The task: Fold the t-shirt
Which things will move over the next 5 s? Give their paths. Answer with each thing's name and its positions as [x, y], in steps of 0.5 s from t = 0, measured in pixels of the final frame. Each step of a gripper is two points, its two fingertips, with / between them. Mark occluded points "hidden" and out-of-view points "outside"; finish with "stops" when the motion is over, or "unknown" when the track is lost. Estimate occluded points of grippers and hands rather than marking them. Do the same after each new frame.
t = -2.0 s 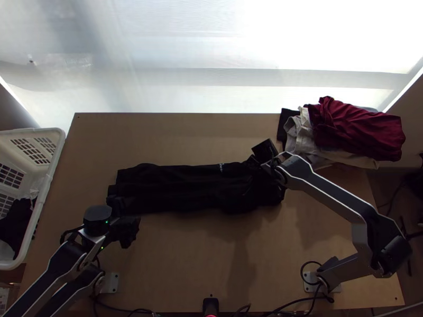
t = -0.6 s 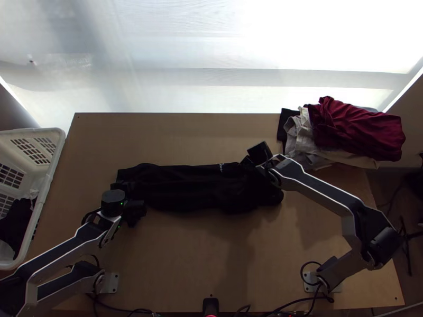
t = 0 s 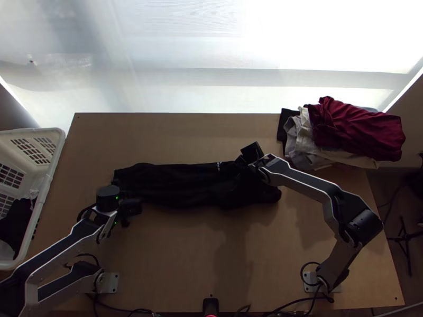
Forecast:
black t-shirt: [197, 185] [210, 184] [223, 182] [234, 183] [241, 184] [239, 184] [236, 185] stops
robot's left gripper: [132, 192]/[132, 194] [154, 176]/[154, 177] [199, 169]/[198, 170] [239, 174]/[238, 175] [261, 180]/[260, 181] [263, 179]/[249, 190] [260, 175]/[243, 188] [244, 184]/[228, 199] [214, 155]/[213, 180] [200, 172]/[201, 174] [208, 186]/[208, 186]
robot's right gripper: [236, 182]/[236, 182] [250, 171]/[250, 171] [287, 165]/[287, 165] [311, 170]/[311, 170] [321, 172]/[321, 172] [321, 177]/[321, 177] [320, 178]/[320, 178] [319, 178]/[319, 178] [305, 179]/[305, 179] [264, 172]/[264, 172] [228, 171]/[228, 171]

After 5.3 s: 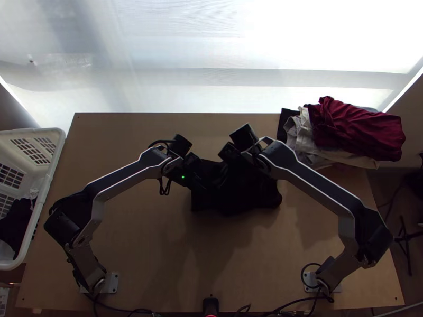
black t-shirt: [235, 186] [235, 186] [275, 185] stops
robot's left gripper: [204, 192]/[204, 192] [199, 193]/[199, 193] [199, 193]/[199, 193] [225, 174]/[236, 184] [247, 190]/[254, 195] [243, 200]/[244, 201] [237, 202]/[238, 203] [236, 203]/[237, 204] stops
robot's right gripper: [219, 174]/[219, 174] [222, 192]/[222, 192] [276, 188]/[276, 188] [261, 193]/[261, 193] [272, 181]/[272, 181] [270, 180]/[270, 180] [276, 180]/[276, 180] [321, 173]/[321, 173] [299, 171]/[299, 171] [272, 176]/[272, 176] [261, 189]/[261, 189]

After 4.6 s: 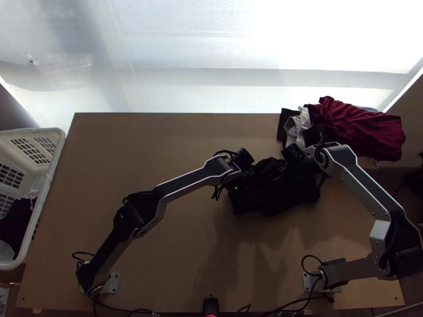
black t-shirt: [275, 185] [274, 186] [274, 186] [274, 186] [271, 187] [267, 190] stops
robot's left gripper: [234, 205]/[234, 205] [234, 206]/[234, 206] [234, 206]/[234, 206] [234, 207]/[234, 207] [233, 208]/[233, 208] [227, 212]/[227, 212] [224, 213]/[224, 213] stops
robot's right gripper: [269, 178]/[269, 178] [263, 191]/[263, 191] [303, 190]/[303, 190] [315, 192]/[315, 192] [270, 183]/[270, 183] [251, 184]/[251, 184] [271, 180]/[271, 180] [317, 173]/[317, 173] [288, 171]/[288, 171] [252, 182]/[252, 182] [267, 179]/[267, 179]

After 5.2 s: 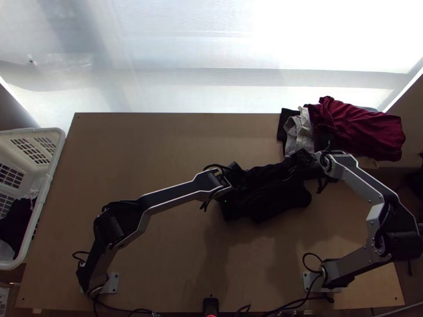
black t-shirt: [264, 191] [261, 192] [258, 192] [258, 192] [258, 192] [258, 192] [259, 189] [258, 172] [258, 137] [268, 93] [288, 79]
robot's left gripper: [223, 215]/[223, 215] [222, 209]/[228, 222] [230, 174]/[241, 195] [151, 131]/[169, 143] [119, 144]/[139, 154] [108, 154]/[127, 163] [105, 160]/[125, 170] [102, 166]/[123, 175] [99, 172]/[120, 180] [101, 182]/[121, 189] [101, 186]/[122, 193]
robot's right gripper: [282, 176]/[282, 176] [316, 173]/[320, 171] [295, 203]/[311, 188] [263, 237]/[269, 212] [236, 237]/[239, 212] [227, 223]/[229, 200] [229, 208]/[230, 188] [231, 186]/[231, 185] [247, 114]/[248, 112] [277, 58]/[279, 57] [295, 39]/[297, 37]

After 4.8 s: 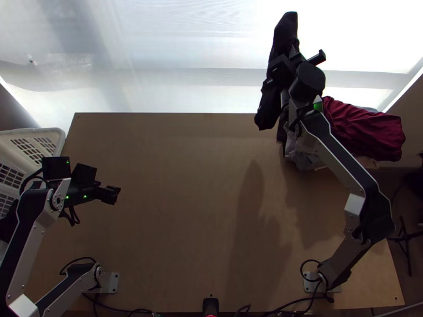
black t-shirt: [279, 75] [302, 87] [330, 95] [354, 105] [359, 121] [362, 126] [362, 126] [362, 126] [354, 129] [352, 132] [351, 132]
robot's left gripper: [101, 185]/[121, 192] [102, 188]/[122, 195] [104, 189]/[125, 195] [107, 189]/[127, 197] [108, 190]/[128, 198] [108, 191]/[128, 199] [108, 193]/[128, 202] [104, 204]/[124, 212] [100, 208]/[120, 216] [97, 208]/[118, 216] [95, 207]/[117, 215]
robot's right gripper: [287, 43]/[289, 42] [315, 43]/[317, 42] [360, 68]/[363, 68] [398, 97]/[400, 97] [392, 135]/[397, 135] [386, 135]/[416, 136] [409, 116]/outside [368, 86]/[368, 86] [325, 100]/[325, 100] [306, 111]/[315, 113] [307, 109]/[329, 110]

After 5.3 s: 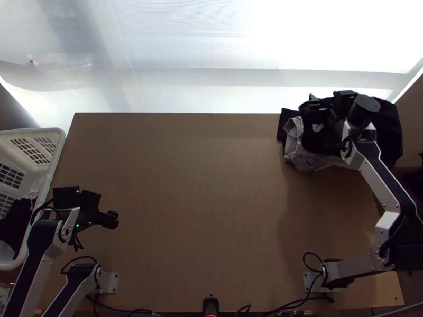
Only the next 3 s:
robot's left gripper: [95, 207]/[117, 215] [94, 206]/[116, 215] [91, 205]/[114, 214] [80, 189]/[107, 196] [94, 191]/[120, 200] [99, 194]/[122, 205] [100, 196]/[123, 207]
robot's right gripper: [307, 93]/[333, 91] [311, 99]/[337, 95] [316, 103]/[342, 99] [331, 155]/[364, 154] [322, 192]/[353, 190] [323, 195]/[352, 194] [322, 196]/[352, 194]

